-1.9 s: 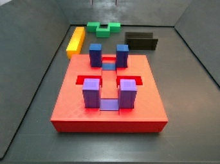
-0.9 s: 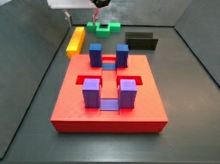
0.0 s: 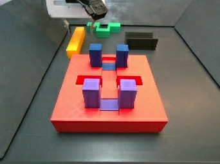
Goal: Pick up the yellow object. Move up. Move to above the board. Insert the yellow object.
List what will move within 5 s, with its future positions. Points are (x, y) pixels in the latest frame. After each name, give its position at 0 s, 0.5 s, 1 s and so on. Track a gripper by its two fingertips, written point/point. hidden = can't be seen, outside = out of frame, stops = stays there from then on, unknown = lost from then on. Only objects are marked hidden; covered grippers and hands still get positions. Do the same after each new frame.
yellow bar: (76, 42) (76, 42) (76, 42) (76, 42) (75, 43) (73, 37) (70, 25) (67, 13) hidden hidden hidden
gripper: (91, 34)/(70, 33) (88, 39)/(69, 38) (88, 41)/(69, 41) (82, 42)/(73, 41) (80, 43)/(71, 43) (79, 44)/(70, 44) (79, 44)/(69, 43) (75, 20)/(64, 20) outside outside outside

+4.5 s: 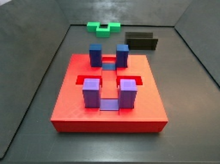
yellow bar: hidden hidden hidden (142, 2) (135, 32) (117, 50) (117, 54) (114, 56) (109, 57) (109, 58) (109, 60)
gripper: outside outside outside outside (143, 28)/(124, 28) (126, 47)/(108, 45) (126, 49)/(108, 48) (123, 53)/(106, 52) (116, 50)/(99, 49) (116, 54)/(99, 53) (116, 54)/(99, 54)

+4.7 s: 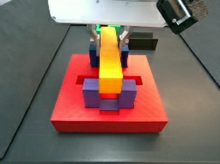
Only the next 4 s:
yellow bar: (110, 59) (109, 61) (109, 64) (111, 67) (110, 70) (109, 75) (110, 77) (110, 80) (110, 82)
gripper: (117, 54)/(100, 53) (115, 55)/(99, 55) (116, 58)/(99, 58) (118, 61)/(101, 61) (118, 63)/(101, 62) (117, 68)/(101, 67) (117, 71)/(101, 70) (116, 75)/(101, 74) (117, 76)/(103, 75)

